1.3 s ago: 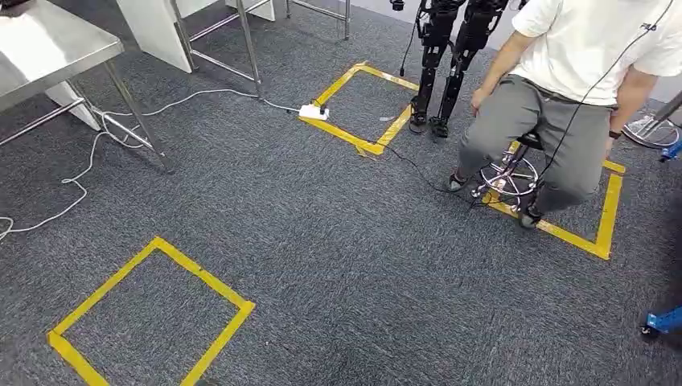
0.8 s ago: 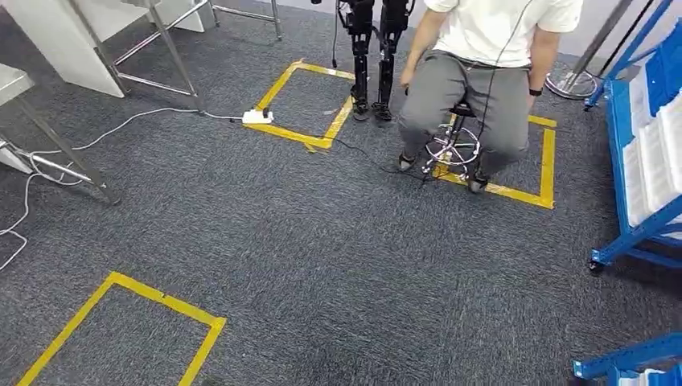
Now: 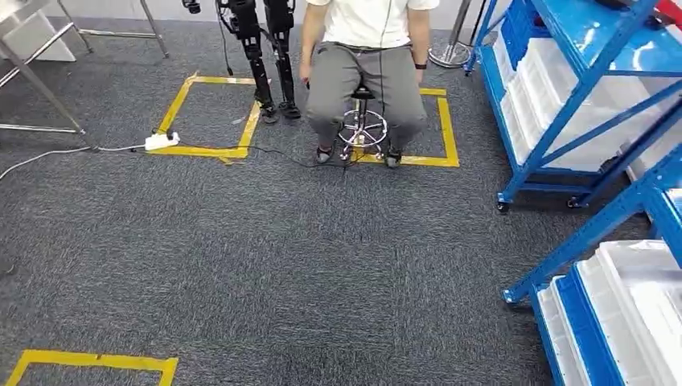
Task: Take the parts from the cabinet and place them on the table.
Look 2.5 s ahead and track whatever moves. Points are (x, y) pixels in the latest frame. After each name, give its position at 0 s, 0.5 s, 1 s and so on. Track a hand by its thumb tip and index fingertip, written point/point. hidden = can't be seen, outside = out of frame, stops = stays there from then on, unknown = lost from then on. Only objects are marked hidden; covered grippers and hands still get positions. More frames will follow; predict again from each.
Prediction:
human hand on the left: (307, 81)/(306, 87) (226, 93)/(225, 99) (156, 113)/(155, 119) (88, 135)/(88, 142) (13, 165)/(13, 172) outside
human hand on the right: (418, 81)/(419, 86) (340, 80)/(342, 85) (274, 87)/(277, 92) (211, 95)/(215, 100) (149, 109)/(155, 113) (70, 143)/(78, 147)

